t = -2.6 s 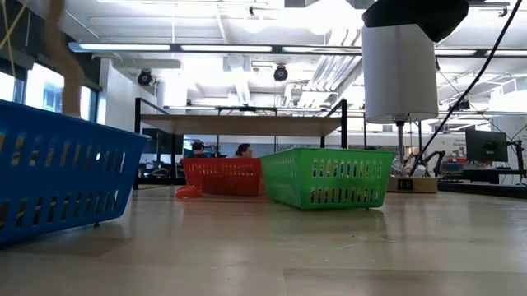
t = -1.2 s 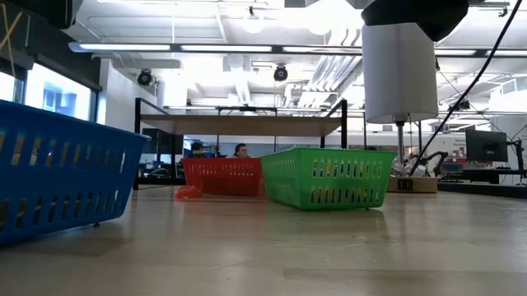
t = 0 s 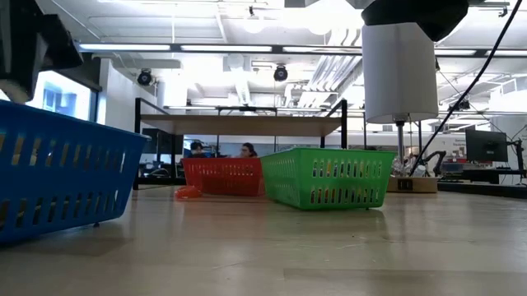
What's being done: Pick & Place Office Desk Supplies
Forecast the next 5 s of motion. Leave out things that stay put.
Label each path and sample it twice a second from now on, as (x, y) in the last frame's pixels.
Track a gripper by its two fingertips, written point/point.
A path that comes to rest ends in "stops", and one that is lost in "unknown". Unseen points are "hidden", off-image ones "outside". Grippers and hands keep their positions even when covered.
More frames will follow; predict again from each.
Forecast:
robot's left gripper: (21, 101)/outside (75, 94)/(50, 85) (155, 58)/(142, 56) (182, 92)/(176, 93) (192, 115)/(183, 111) (202, 153)/(196, 150) (191, 170)/(185, 170) (187, 188)/(183, 191) (187, 190)/(183, 193) (186, 197)/(182, 202) (164, 224)/(161, 228)
robot's right gripper: outside/(365, 18) (370, 4)/(358, 38) (349, 8)/(340, 38) (344, 18)/(335, 42) (336, 51)/(329, 63) (351, 79)/(342, 85) stops

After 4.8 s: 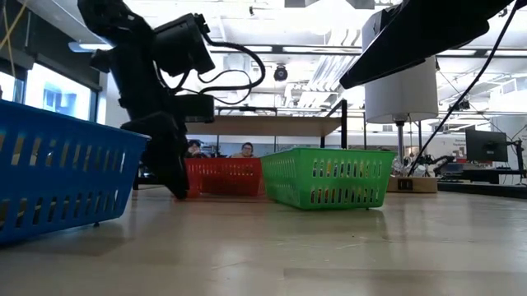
coiled orange cable: (189, 191) hidden hidden hidden hidden (243, 1) (240, 1) (274, 55) (301, 124) hidden hidden
robot's left gripper: (180, 204)/(177, 208) (156, 230)/(156, 230) (176, 122)/(176, 122) outside outside outside outside outside (231, 11)/outside (228, 17)/outside (224, 25)/outside
robot's right gripper: (351, 79)/(343, 85) (349, 75)/(341, 83) (341, 58)/(333, 71) outside/(293, 17) outside outside outside (257, 30)/(257, 30) (294, 126)/(294, 126) (307, 160)/(310, 161) (307, 140)/(314, 143)

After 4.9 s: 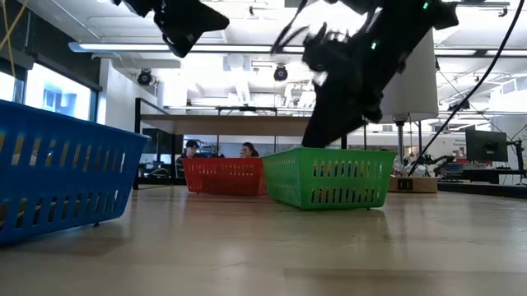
green plastic basket: (328, 178) (328, 178) (328, 178) (328, 178) (331, 178) (318, 125) (304, 64) (294, 69) (300, 92) (304, 101) (305, 102)
robot's left gripper: (226, 21)/outside (209, 40)/(195, 16) (202, 39)/(186, 14) (202, 40)/(186, 14) (199, 44)/(182, 20) (189, 59)/(172, 38) (180, 68)/(162, 48) (170, 77)/(150, 59) (169, 80)/(148, 63) stops
robot's right gripper: (305, 150)/(313, 152) (357, 108)/(349, 112) (357, 123)/(348, 124) (361, 166)/(348, 160) (371, 199)/(365, 195) (354, 160)/(353, 160) (334, 68)/(334, 68) (306, 68)/(306, 68) (306, 92)/(305, 92) (311, 109)/(311, 109) (311, 105)/(311, 105)

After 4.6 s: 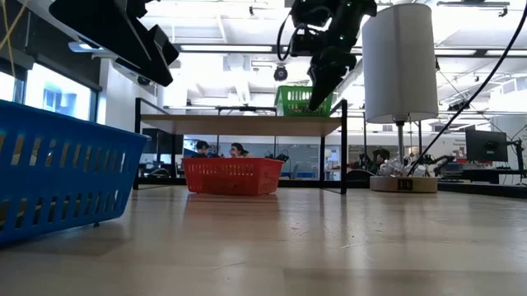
robot's left gripper: (168, 81)/(147, 64) (168, 81)/(147, 64) (167, 81)/(147, 64) (136, 62)/(102, 45) outside outside outside outside outside outside outside
robot's right gripper: (311, 109)/(311, 109) (311, 101)/(311, 102) (314, 50)/(312, 52) outside/(335, 4) outside outside outside outside outside outside outside

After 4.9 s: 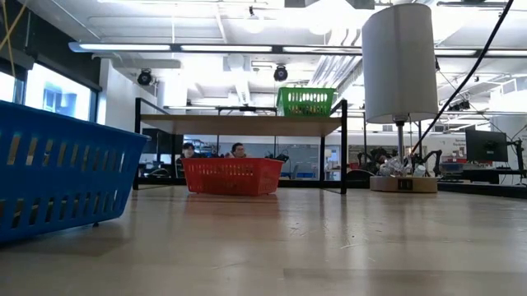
blue plastic basket: (54, 171) (66, 160) (92, 137) (141, 97) (190, 57) (195, 70) (188, 96) (183, 101) stops
robot's left gripper: outside outside outside (51, 12)/(50, 12) (176, 41)/(176, 41) (181, 79)/(181, 79) (175, 101)/(175, 101) (169, 103)/(168, 103) (167, 104)/(166, 104) (171, 99)/(168, 99) (178, 72)/(176, 73)

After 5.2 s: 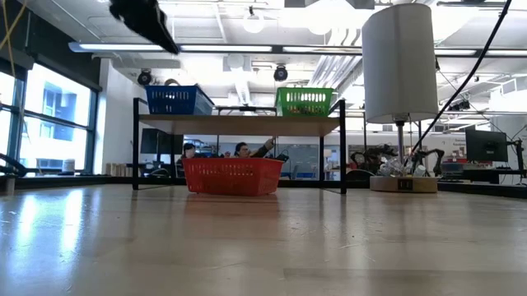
red plastic basket: (232, 176) (232, 176) (232, 176) (232, 176) (229, 176) (213, 176) (196, 125) (189, 120) (186, 112) (186, 82) (195, 75)
robot's left gripper: (178, 54)/(176, 54) (173, 62)/(164, 56) (197, 126)/(191, 126) (209, 157)/(204, 160) (203, 174)/(199, 177) (181, 179)/(181, 179) (136, 141)/(136, 141) (122, 137)/(122, 137) (116, 136)/(116, 136) (122, 102)/(122, 102) (131, 100)/(131, 100)
robot's right gripper: outside outside outside outside outside outside (287, 101)/(268, 95) (242, 83)/(228, 76) (235, 91)/(221, 88) (238, 96)/(224, 92) (229, 90)/(228, 90)

